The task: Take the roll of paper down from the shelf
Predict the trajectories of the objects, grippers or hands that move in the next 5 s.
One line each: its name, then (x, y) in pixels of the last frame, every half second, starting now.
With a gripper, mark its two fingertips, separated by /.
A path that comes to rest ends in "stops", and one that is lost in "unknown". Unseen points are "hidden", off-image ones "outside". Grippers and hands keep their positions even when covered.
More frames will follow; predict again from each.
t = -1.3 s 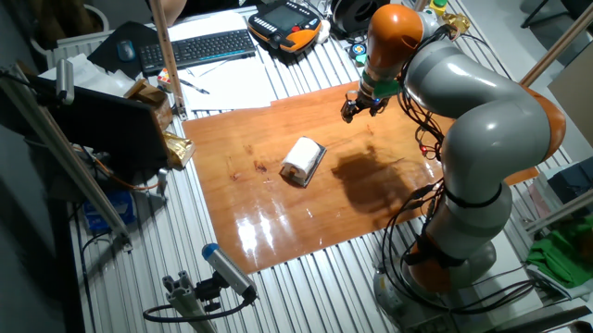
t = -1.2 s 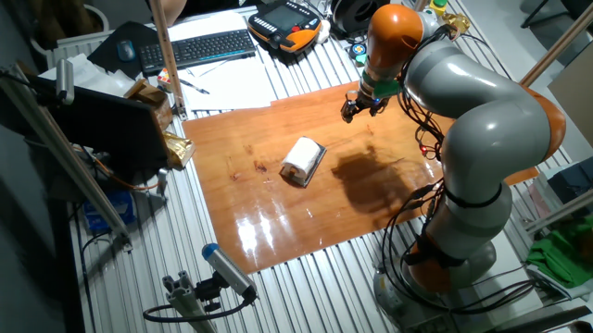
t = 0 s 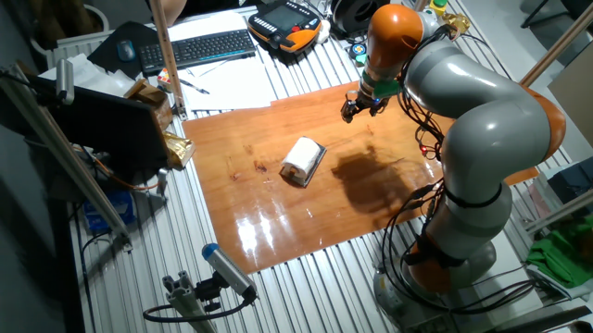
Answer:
black robot gripper: (348, 121)/(373, 115) (353, 123)/(369, 116) (357, 122)/(365, 118) (359, 122)/(364, 118) (359, 121)/(364, 119) (359, 121)/(364, 119) (356, 122)/(362, 120) (342, 126)/(351, 125) (327, 131)/(339, 131) (312, 137)/(328, 138) (297, 142)/(316, 146)

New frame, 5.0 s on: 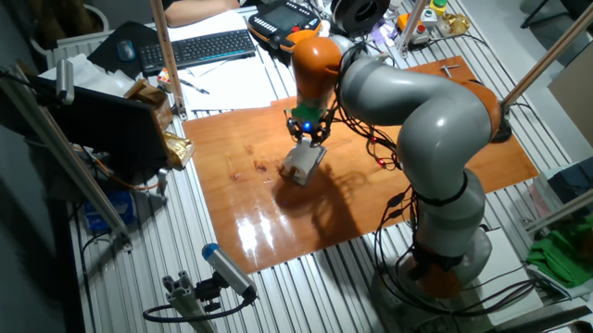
white paper roll: (300, 158) (300, 158) (300, 158) (301, 157) (304, 153) (308, 143) (316, 130) (325, 125) (327, 120) (324, 121) (320, 122)
black robot gripper: (297, 142)/(316, 146) (294, 146)/(316, 152) (293, 149)/(315, 156) (298, 147)/(312, 153) (303, 142)/(313, 146) (308, 134)/(318, 138) (317, 120)/(327, 123) (327, 114)/(337, 117) (335, 113)/(347, 114) (333, 115)/(343, 116) (330, 117)/(336, 118)

